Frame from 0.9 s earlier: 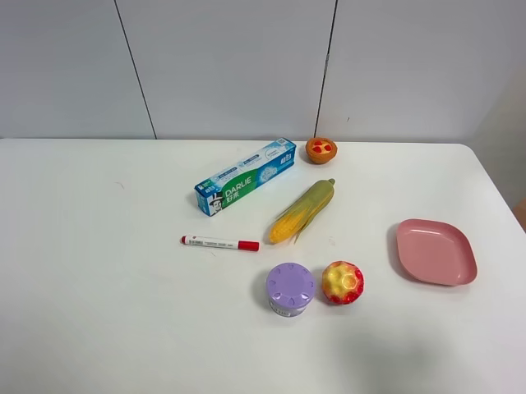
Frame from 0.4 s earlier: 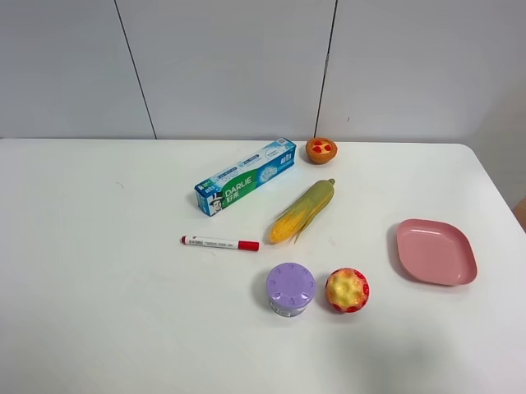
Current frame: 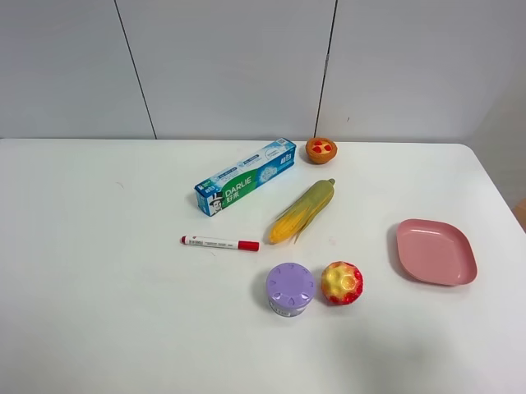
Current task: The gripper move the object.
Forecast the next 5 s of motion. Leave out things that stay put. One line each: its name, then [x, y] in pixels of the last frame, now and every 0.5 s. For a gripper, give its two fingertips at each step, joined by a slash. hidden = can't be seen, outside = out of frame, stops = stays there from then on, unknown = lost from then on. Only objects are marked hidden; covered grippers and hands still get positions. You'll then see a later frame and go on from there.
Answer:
purple-lidded round container: [290, 289] [290, 289] [290, 289] [290, 289] [290, 289] [290, 289] [290, 289] [295, 284] [311, 249] [327, 214] [357, 206]
black robot gripper: outside outside outside outside [286, 299]/[309, 259] [284, 313]/[304, 272] [284, 318]/[304, 275] [287, 313]/[305, 276] [298, 274]/[324, 240] [308, 236]/[343, 205] [336, 224]/[375, 199]

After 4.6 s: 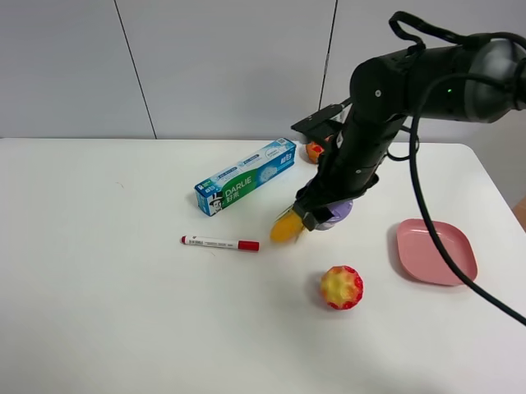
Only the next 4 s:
purple-lidded round container: [330, 207] [364, 205] [398, 204] [416, 190] [408, 199] stops
black robot gripper: [310, 228]/[347, 198] [343, 223]/[382, 199] [376, 217]/[417, 200] [394, 201]/[436, 188] [388, 211]/[428, 197] [384, 209]/[430, 199] outside outside outside

